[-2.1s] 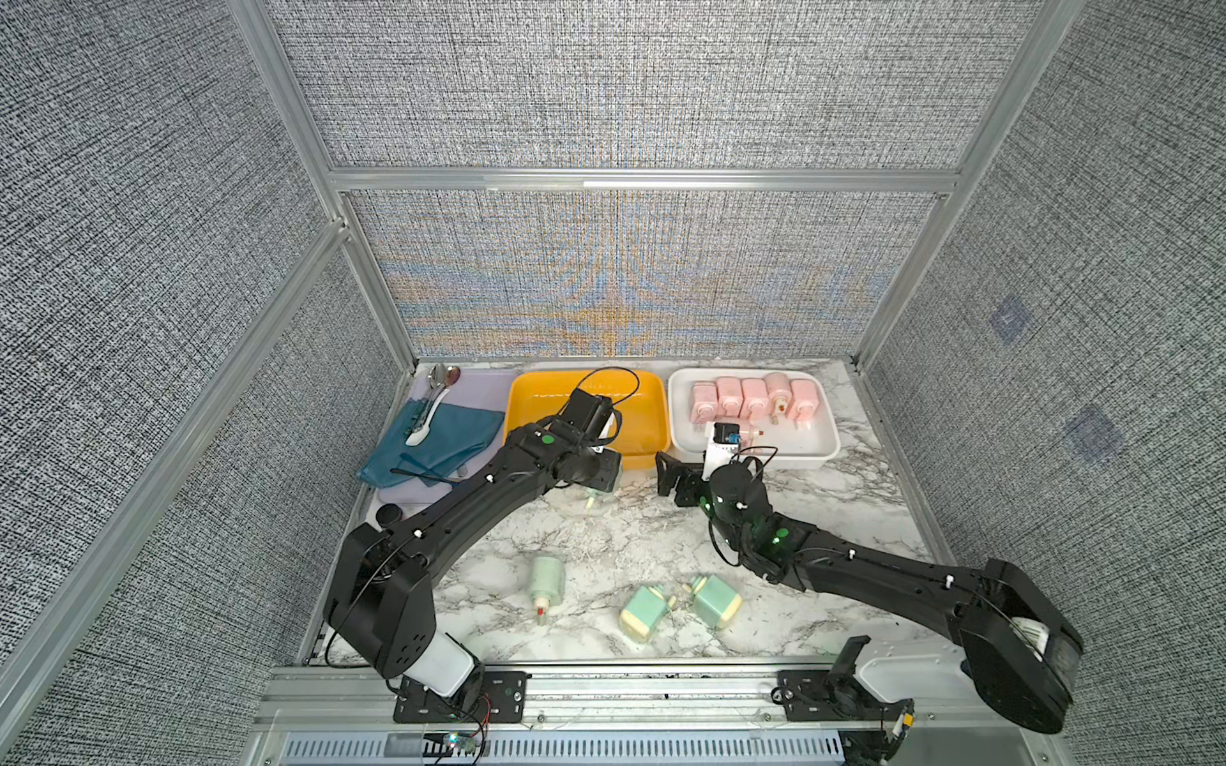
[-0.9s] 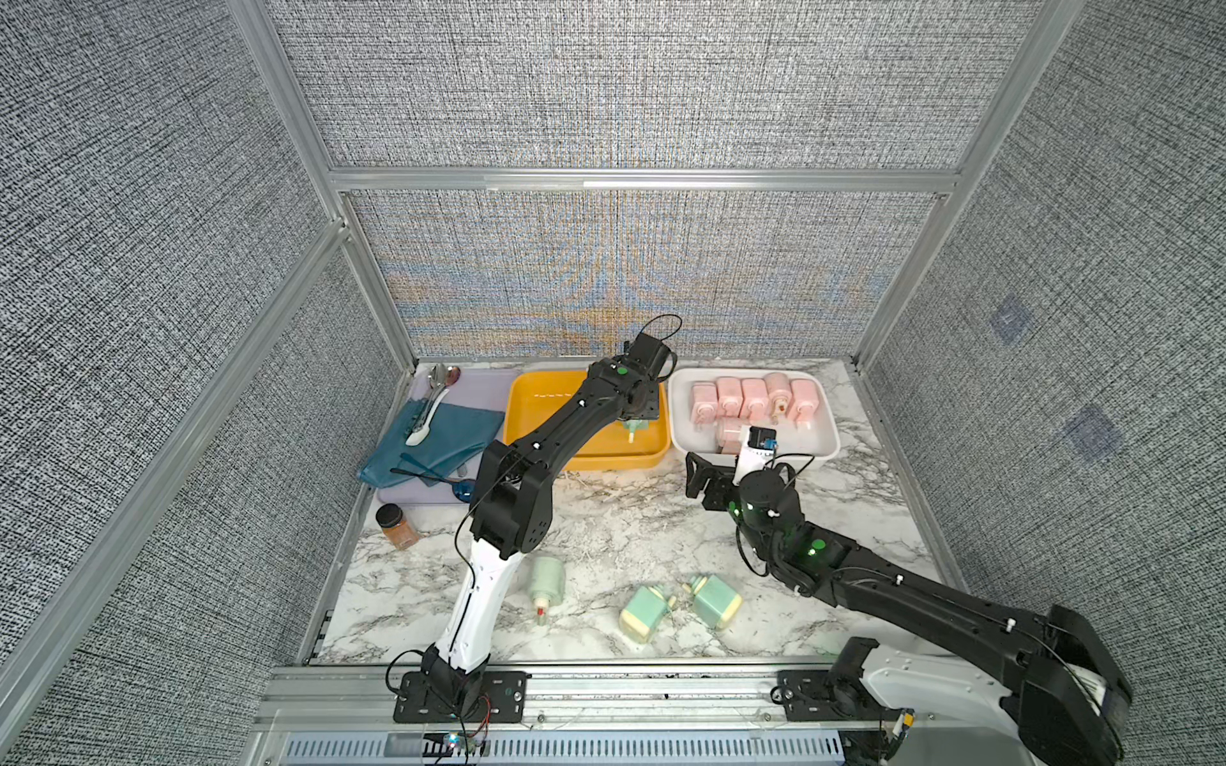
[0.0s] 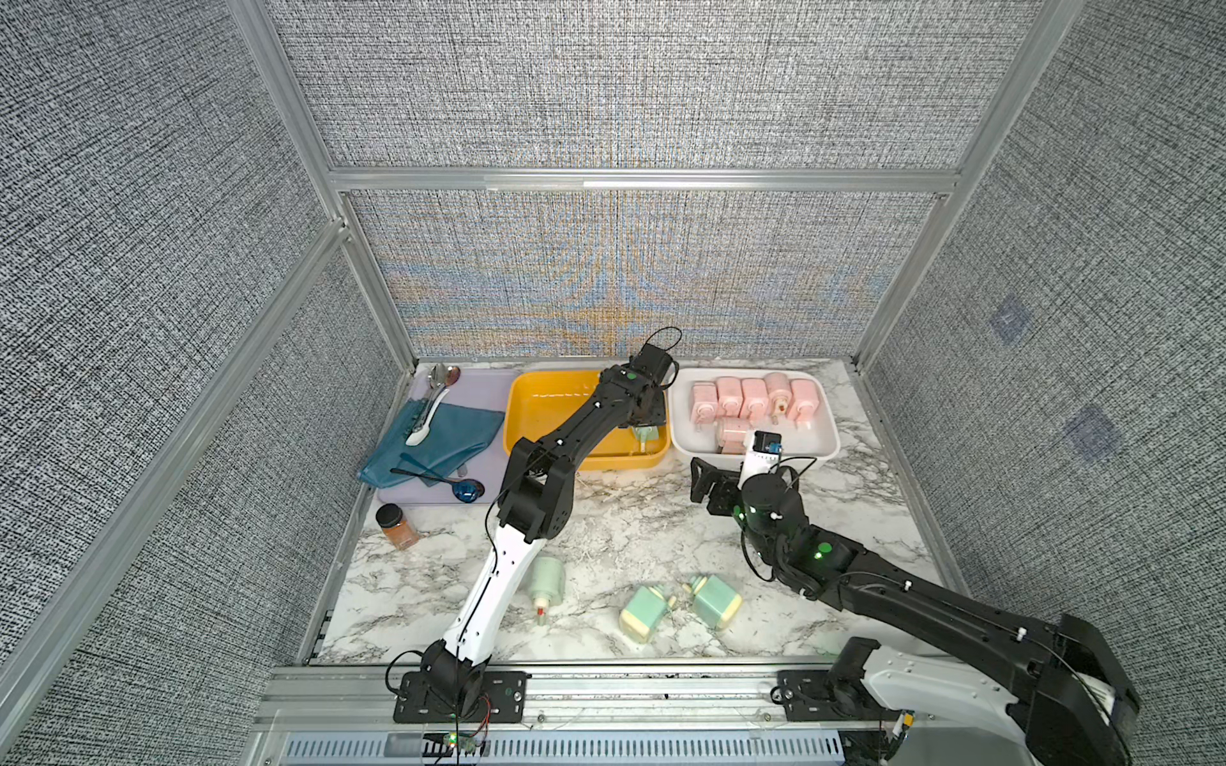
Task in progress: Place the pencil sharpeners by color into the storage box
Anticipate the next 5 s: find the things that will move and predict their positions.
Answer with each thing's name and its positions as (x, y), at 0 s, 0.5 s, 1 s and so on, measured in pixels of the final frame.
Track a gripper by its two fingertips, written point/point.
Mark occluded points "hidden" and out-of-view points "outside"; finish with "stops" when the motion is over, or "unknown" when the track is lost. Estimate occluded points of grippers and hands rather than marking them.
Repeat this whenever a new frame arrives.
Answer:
robot's left gripper: (632, 418)/(657, 416) (633, 421)/(664, 418) (631, 417)/(665, 415) (627, 416)/(669, 416) (626, 407)/(669, 408) (613, 407)/(659, 411) (601, 423)/(648, 433) (633, 467)/(674, 492) (658, 498)/(696, 531) (651, 511)/(691, 542) (645, 504)/(687, 534)
robot's right gripper: (693, 461)/(740, 466) (693, 460)/(739, 466) (691, 461)/(738, 466) (691, 461)/(738, 467) (690, 462)/(737, 468) (681, 481)/(729, 479) (684, 510)/(731, 503) (694, 559)/(738, 558) (704, 607)/(749, 604) (705, 611)/(745, 602) (702, 616)/(736, 601)

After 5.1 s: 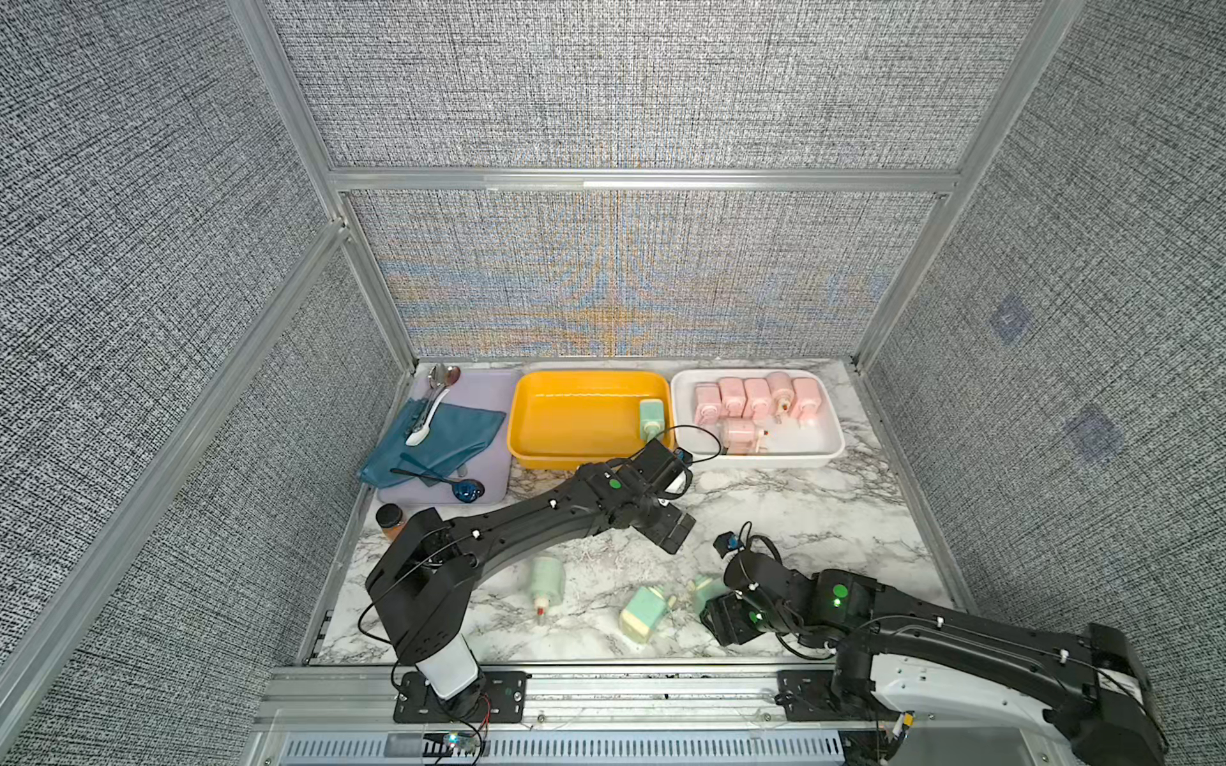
green pencil sharpener: (715, 601) (710, 586) (705, 548) (671, 510) (643, 513) (638, 519) (632, 549) stops
robot's left gripper: (644, 503)/(685, 534) (646, 501)/(686, 533) (637, 471)/(680, 498) (594, 471)/(641, 484) (560, 483)/(608, 487) (552, 478)/(600, 492) (559, 482)/(604, 502) (549, 487)/(597, 500) (525, 493)/(575, 499) stops
robot's right gripper: (701, 620)/(735, 605) (706, 619)/(733, 607) (697, 563)/(721, 552) (663, 527)/(679, 505) (655, 529)/(656, 500) (654, 533)/(646, 505) (655, 539)/(638, 492) (651, 547)/(644, 497) (606, 520)/(639, 487) (604, 531)/(650, 521) (606, 545)/(642, 539)

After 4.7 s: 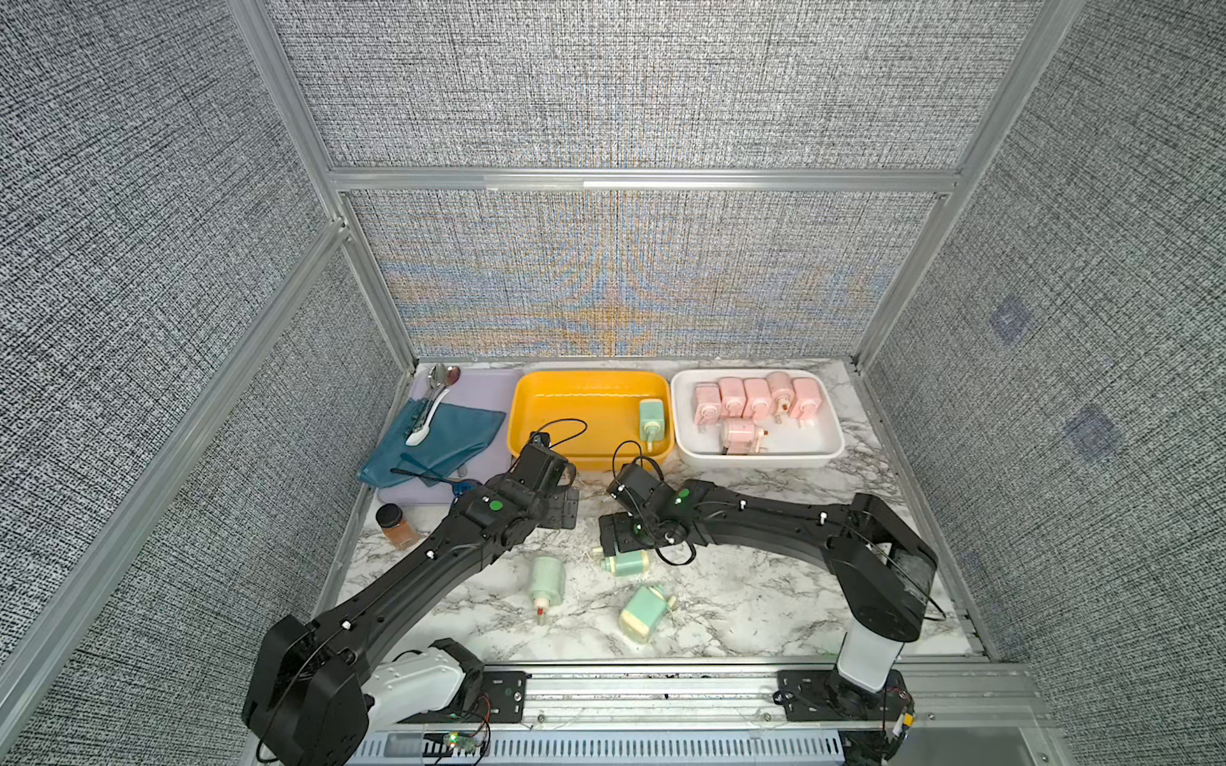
green pencil sharpener: (628, 557) (628, 559) (640, 521) (650, 512) (659, 505) (661, 504) hidden hidden (657, 517) (653, 475) hidden
robot's left gripper: (516, 494)/(568, 500) (515, 495)/(567, 501) (534, 477)/(584, 488) (615, 473)/(640, 527) (657, 492)/(654, 546) (653, 496)/(643, 539) (657, 500)/(649, 530) (661, 502)/(654, 533) (644, 505)/(647, 539) (634, 464)/(652, 493) (617, 412)/(644, 429)
robot's right gripper: (602, 541)/(647, 533) (609, 543)/(639, 538) (622, 503)/(653, 500) (636, 489)/(664, 490) (636, 496)/(664, 503) (636, 497)/(663, 506) (638, 498)/(665, 508) (640, 495)/(671, 509) (680, 418)/(711, 440) (750, 437)/(785, 455) (730, 439)/(772, 442)

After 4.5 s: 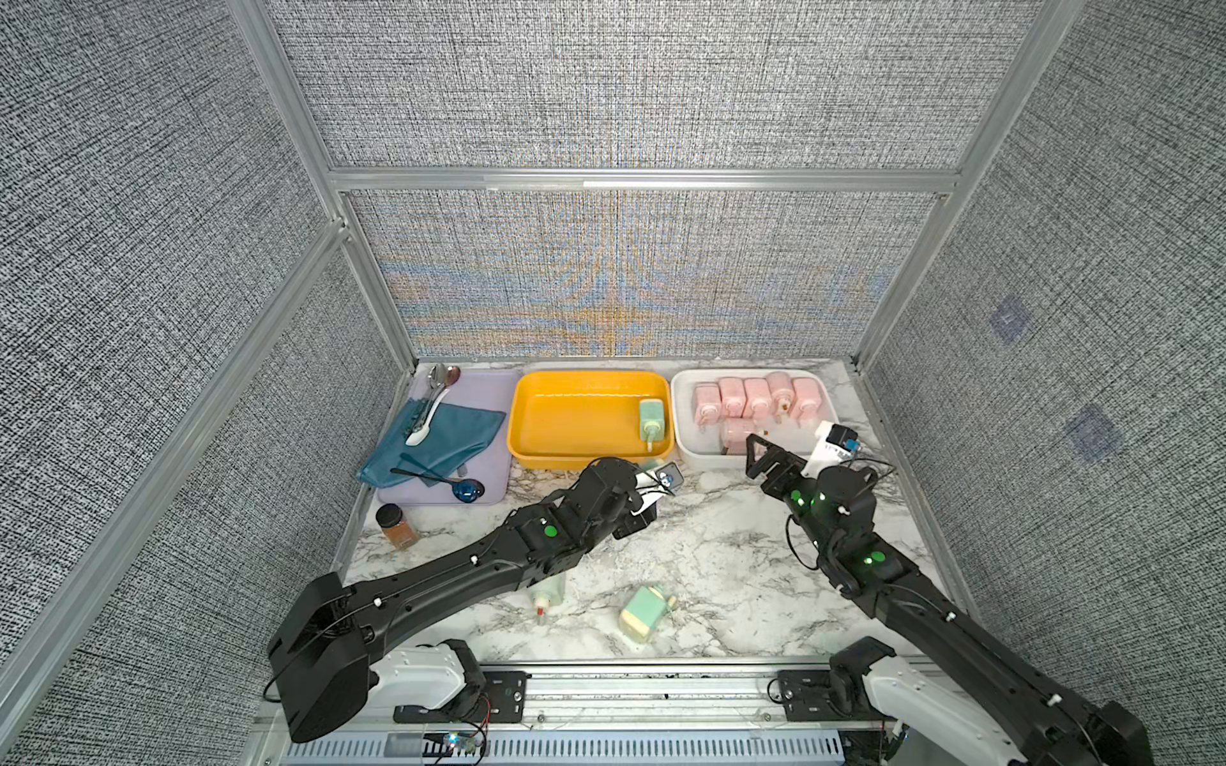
green pencil sharpener: (653, 475) hidden hidden (621, 412) stops
robot's left gripper: (634, 464)/(652, 493) (617, 412)/(644, 429) (603, 390)/(633, 396) (596, 401)/(623, 402) (604, 417)/(630, 415) (607, 417)/(632, 414) (612, 417)/(638, 416) (602, 415)/(641, 413) (598, 412)/(641, 411) (593, 414)/(636, 414) (583, 437)/(629, 445)
robot's right gripper: (750, 437)/(785, 455) (730, 439)/(772, 442) (727, 446)/(769, 445) (733, 450)/(775, 453) (731, 454)/(771, 457) (728, 454)/(768, 458) (725, 456)/(766, 459) (724, 456)/(765, 459) (722, 454)/(763, 458) (714, 466)/(754, 465) (654, 537)/(688, 511)

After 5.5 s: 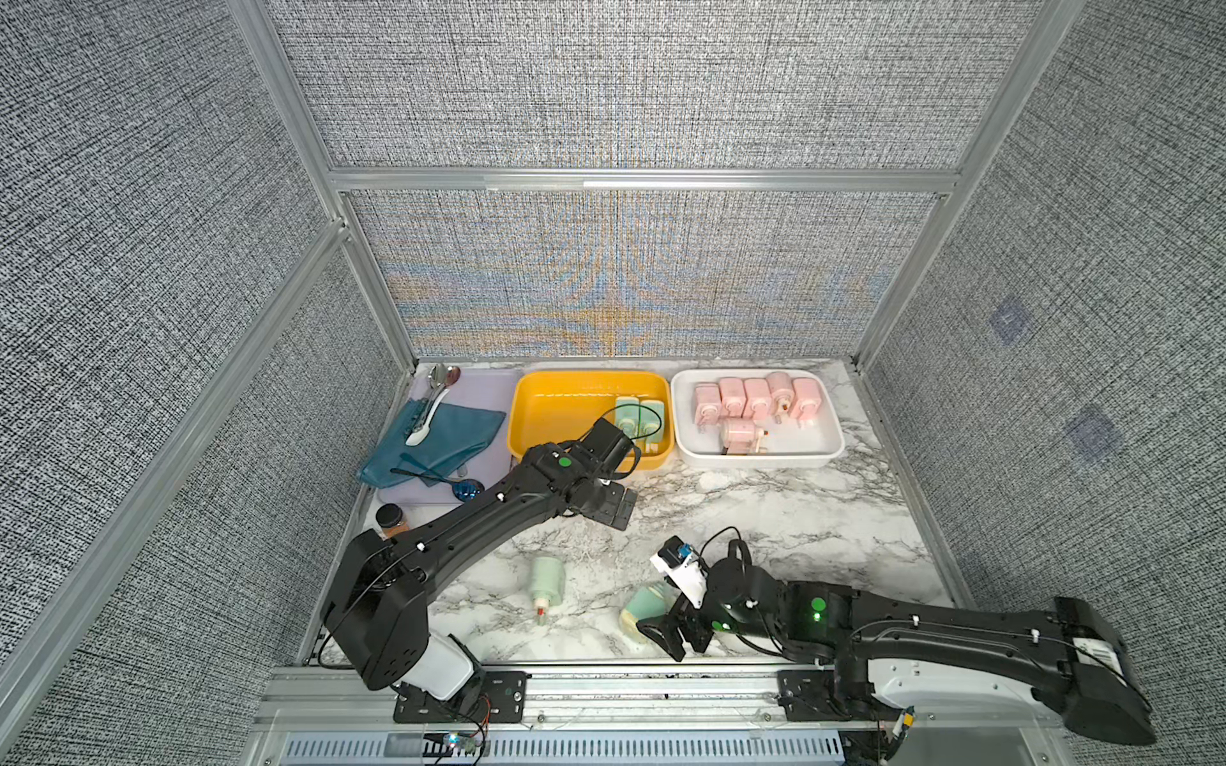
green pencil sharpener: (644, 611) (646, 607) (650, 598) (654, 592) (655, 598) (655, 600) (656, 598) (660, 596) (663, 596) (664, 592) (669, 578)
robot's left gripper: (575, 495)/(623, 513) (579, 531)/(627, 550) (583, 532)/(630, 550) (586, 530)/(633, 549) (589, 535)/(635, 554) (587, 535)/(633, 554) (584, 535)/(630, 555) (583, 535)/(629, 554) (584, 533)/(630, 552) (585, 531)/(631, 551) (592, 518)/(637, 541)
robot's right gripper: (638, 629)/(667, 585) (640, 630)/(675, 589) (659, 618)/(698, 581) (676, 604)/(720, 573) (680, 610)/(723, 580) (658, 633)/(696, 596) (640, 619)/(684, 590) (664, 613)/(709, 588) (656, 617)/(691, 591) (656, 618)/(686, 593) (666, 598)/(687, 581)

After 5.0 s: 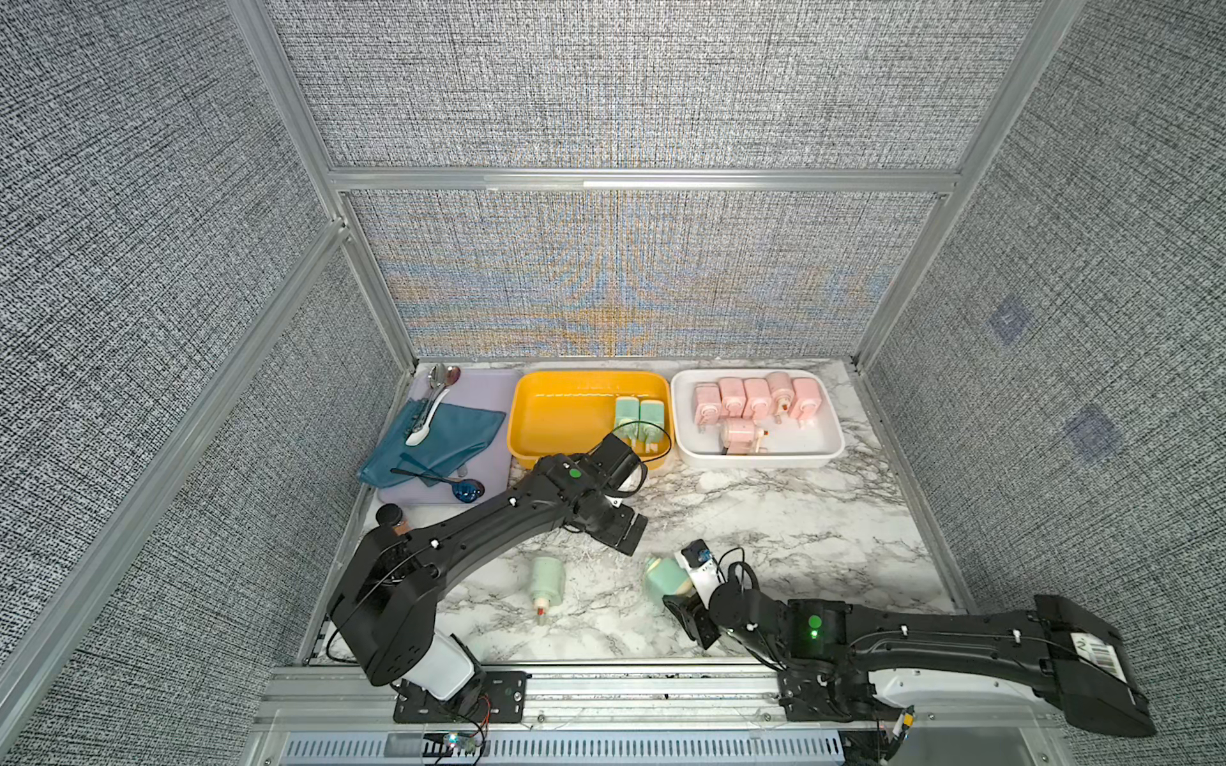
green pencil sharpener: (669, 578) (676, 546) (659, 542) (653, 544) (649, 542) (649, 540) (648, 538) (640, 527) (616, 487) (591, 452) (584, 439)
robot's left gripper: (592, 518)/(637, 541) (605, 476)/(641, 515) (623, 492)/(635, 547) (639, 514)/(637, 572) (641, 515)/(639, 573) (642, 521)/(641, 565) (641, 526)/(641, 557) (631, 511)/(636, 543) (614, 484)/(628, 512) (567, 451)/(595, 463) (560, 449)/(589, 455)
robot's right gripper: (666, 598)/(687, 581) (675, 567)/(693, 546) (662, 563)/(676, 535) (662, 562)/(670, 532) (658, 562)/(664, 530) (654, 562)/(660, 530) (652, 563)/(658, 531) (656, 544)/(681, 493) (677, 506)/(718, 470) (695, 459)/(746, 447) (701, 459)/(753, 451)

